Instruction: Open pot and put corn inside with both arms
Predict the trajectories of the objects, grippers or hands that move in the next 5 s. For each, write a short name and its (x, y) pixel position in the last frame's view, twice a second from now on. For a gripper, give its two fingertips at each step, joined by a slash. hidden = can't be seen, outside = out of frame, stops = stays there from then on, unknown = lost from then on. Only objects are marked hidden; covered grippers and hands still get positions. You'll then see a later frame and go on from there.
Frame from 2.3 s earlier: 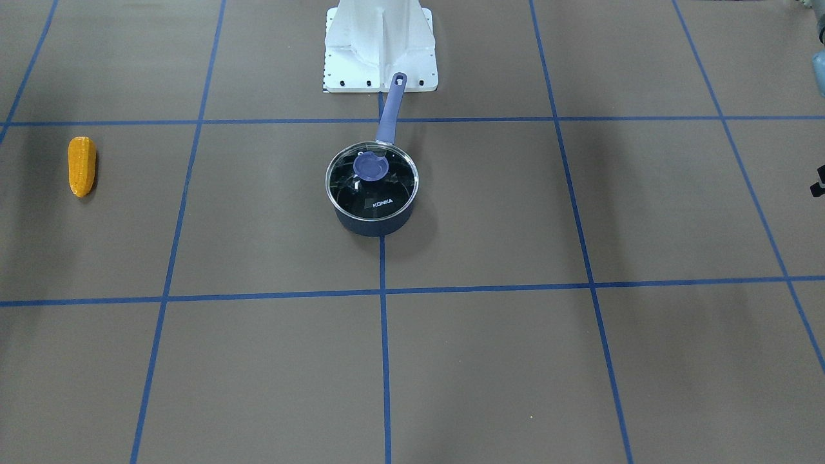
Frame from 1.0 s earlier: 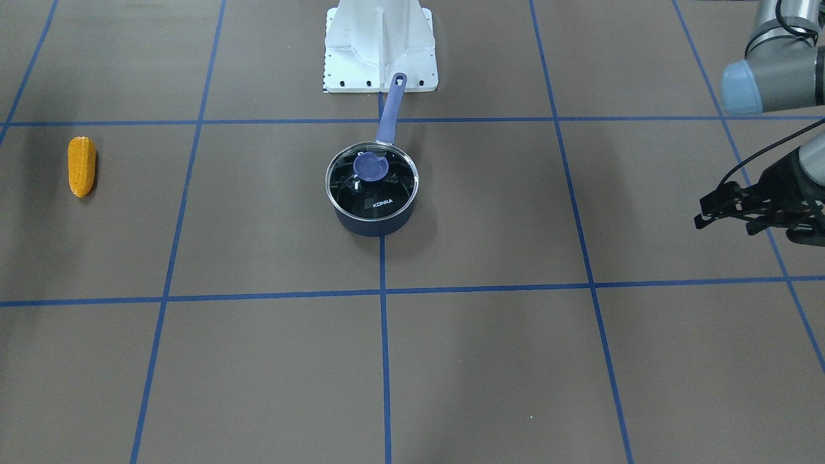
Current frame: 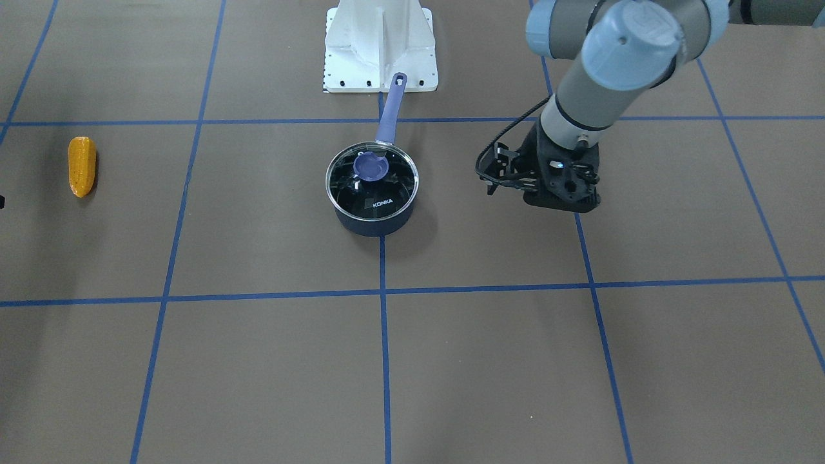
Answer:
glass lid with blue knob: (373, 179) (373, 179) (373, 179) (373, 179) (373, 179) (373, 179) (371, 180) (376, 183) (388, 190) (401, 197) (439, 204)
robot's left gripper: (543, 200)/(491, 192) (470, 187)/(418, 180) (414, 183)/(363, 173) (396, 177)/(348, 165) (395, 180)/(348, 168) (394, 176)/(348, 164) (389, 174)/(352, 165) (384, 171)/(352, 163) (388, 167)/(353, 159) (417, 181)/(381, 173) (446, 193)/(410, 185)
robot's right gripper: (2, 204)/outside (37, 182)/outside (54, 166)/(6, 176) (61, 163)/(13, 174) (66, 163)/(18, 174) (75, 161)/(28, 173) (82, 161)/(36, 173) (88, 160)/(42, 173) (97, 156)/(52, 169) (105, 152)/(66, 164) (101, 155)/(82, 162)

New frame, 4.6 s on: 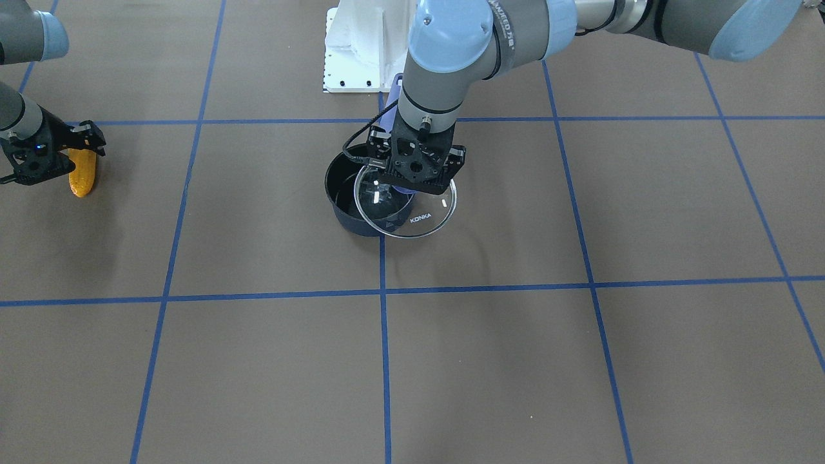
glass lid with blue knob: (405, 198) (452, 206) (510, 213) (573, 215) (605, 215) (637, 214) (650, 216) (649, 221) (648, 225) stops
yellow corn cob: (81, 166) (92, 171) (119, 178) (181, 185) (256, 184) (332, 182) (369, 183) (375, 185) (380, 187) stops
robot's left gripper: (425, 186)/(389, 177) (459, 197)/(423, 188) (535, 203)/(500, 192) (603, 211)/(569, 198) (649, 214)/(614, 201) (672, 213)/(638, 198) (679, 210)/(647, 195) (682, 216)/(651, 202) (679, 226)/(649, 212) (670, 226)/(642, 211) (675, 227)/(638, 207)
robot's right gripper: (104, 153)/(70, 163) (102, 156)/(83, 163) (126, 174)/(107, 182) (203, 176)/(183, 184) (284, 166)/(263, 175) (352, 167)/(332, 177) (378, 164)/(359, 174) (388, 153)/(358, 169) (388, 148)/(344, 172) (378, 154)/(333, 178) (352, 170)/(306, 193)

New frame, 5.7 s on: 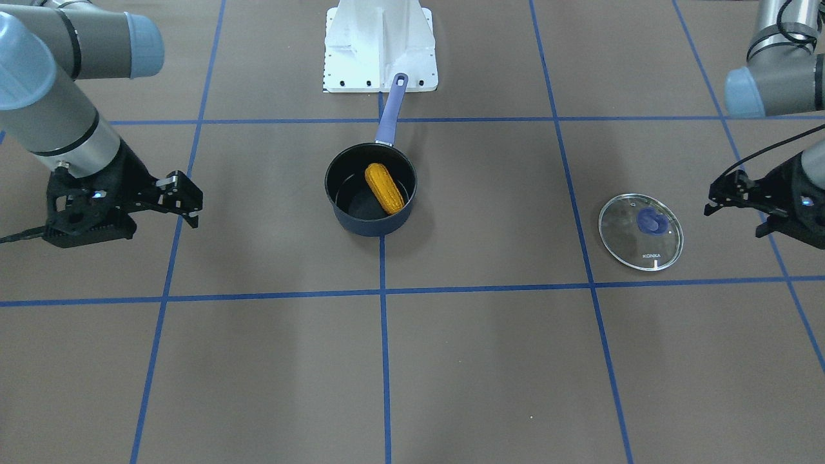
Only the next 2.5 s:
robot's left gripper: (754, 233)/(706, 213) outside/(774, 203) outside/(790, 192) outside/(795, 191) outside/(799, 186) outside/(800, 185)
robot's right gripper: (196, 224)/(136, 235) (102, 236)/(37, 248) outside outside outside outside

